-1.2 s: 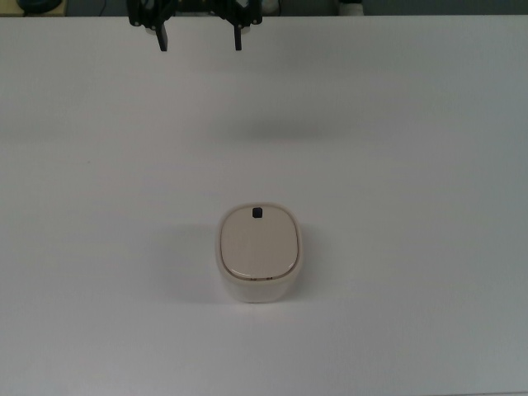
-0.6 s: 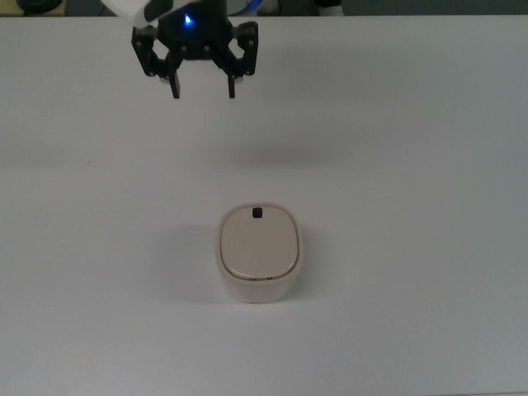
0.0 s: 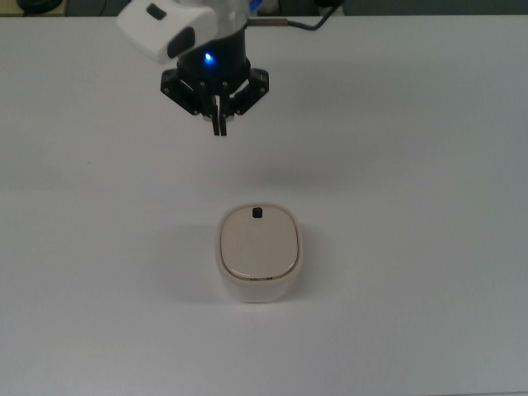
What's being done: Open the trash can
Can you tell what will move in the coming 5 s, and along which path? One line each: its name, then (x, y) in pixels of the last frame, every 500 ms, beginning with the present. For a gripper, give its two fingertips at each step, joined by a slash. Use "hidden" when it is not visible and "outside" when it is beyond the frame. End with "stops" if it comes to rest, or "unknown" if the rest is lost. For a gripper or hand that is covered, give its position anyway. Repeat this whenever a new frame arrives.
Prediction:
gripper: (215, 128)/(223, 128) (247, 179)/(248, 179) (248, 193)/(248, 193) (246, 204)/(247, 204) (253, 211)/(253, 211) (255, 210)/(255, 210) (233, 158)/(239, 159) (187, 78)/(231, 84) (139, 43)/(206, 53) stops

